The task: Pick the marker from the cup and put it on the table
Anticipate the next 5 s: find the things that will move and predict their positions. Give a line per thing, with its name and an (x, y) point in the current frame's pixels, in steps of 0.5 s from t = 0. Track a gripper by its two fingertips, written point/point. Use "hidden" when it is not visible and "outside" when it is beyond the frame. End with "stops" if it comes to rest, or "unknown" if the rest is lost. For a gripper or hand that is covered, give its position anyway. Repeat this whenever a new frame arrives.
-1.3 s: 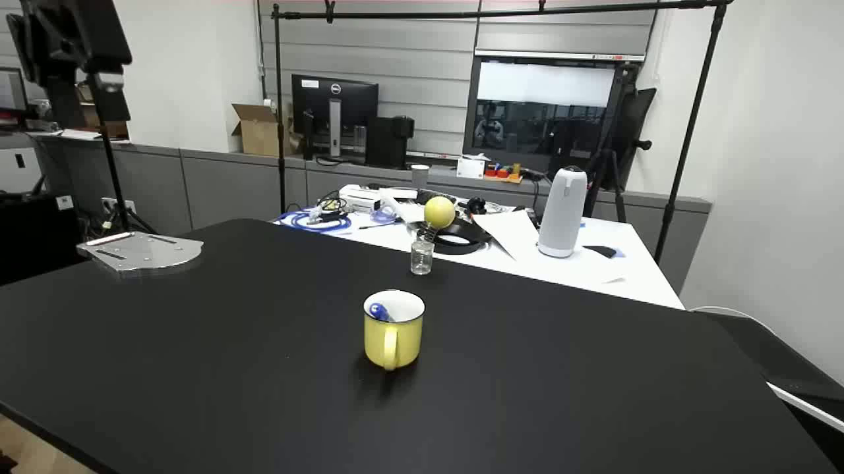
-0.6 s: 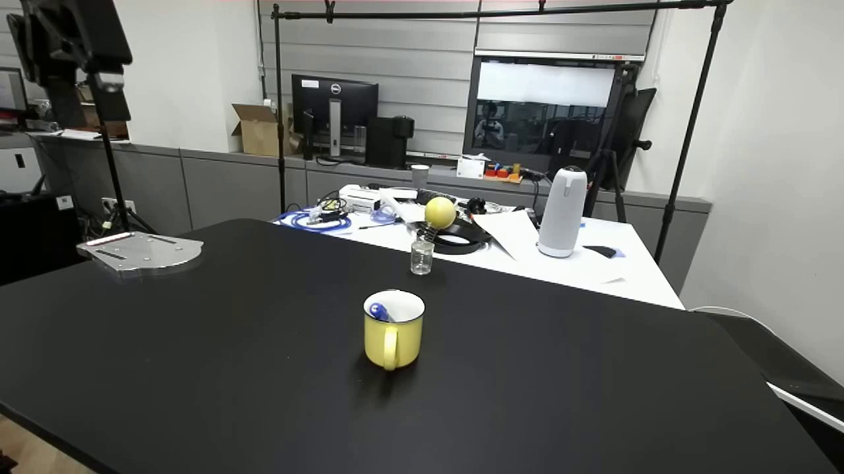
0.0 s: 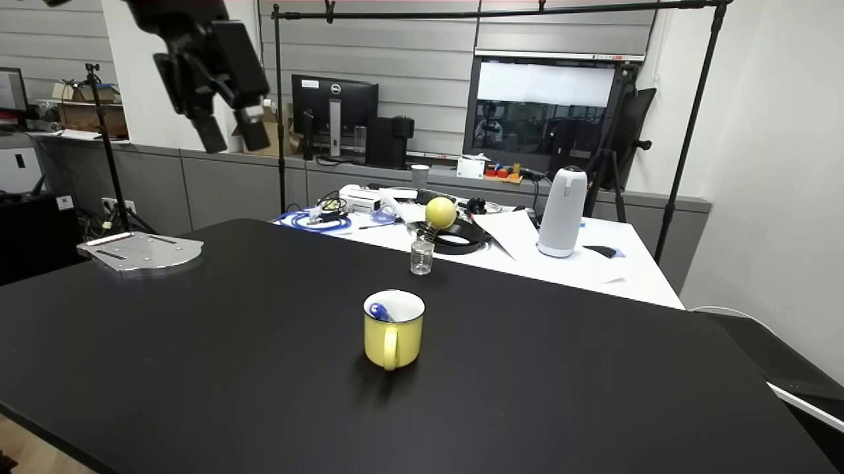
blue and grey marker: (389, 329) (389, 329) (389, 329) (389, 329) (389, 329) (389, 329) (389, 329) (388, 329) (392, 323) (383, 272) (363, 263)
gripper: (259, 145)/(219, 148) (327, 198)/(290, 189) (356, 225)/(307, 213) (406, 266)/(343, 258) (408, 280)/(350, 274) (409, 298)/(352, 291) (399, 312)/(352, 305) (383, 319)/(366, 316) (386, 312)/(373, 310) (380, 257)/(367, 256) (349, 224)/(336, 224)

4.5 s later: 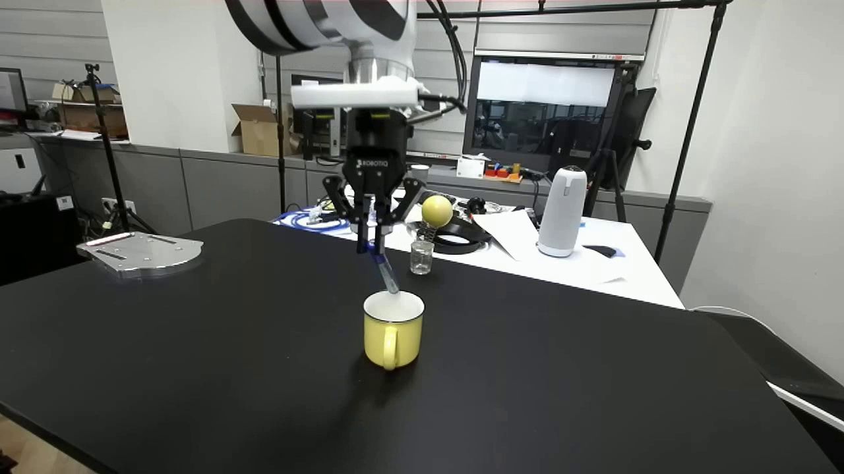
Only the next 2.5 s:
blue and grey marker: (382, 269) (362, 262) (342, 256) (337, 279) (336, 307) (334, 334)
gripper: (378, 253)/(365, 252) (347, 225)/(334, 224) (336, 246)/(324, 246) (340, 273)/(328, 273) (336, 289)/(321, 289) (341, 300)/(297, 299)

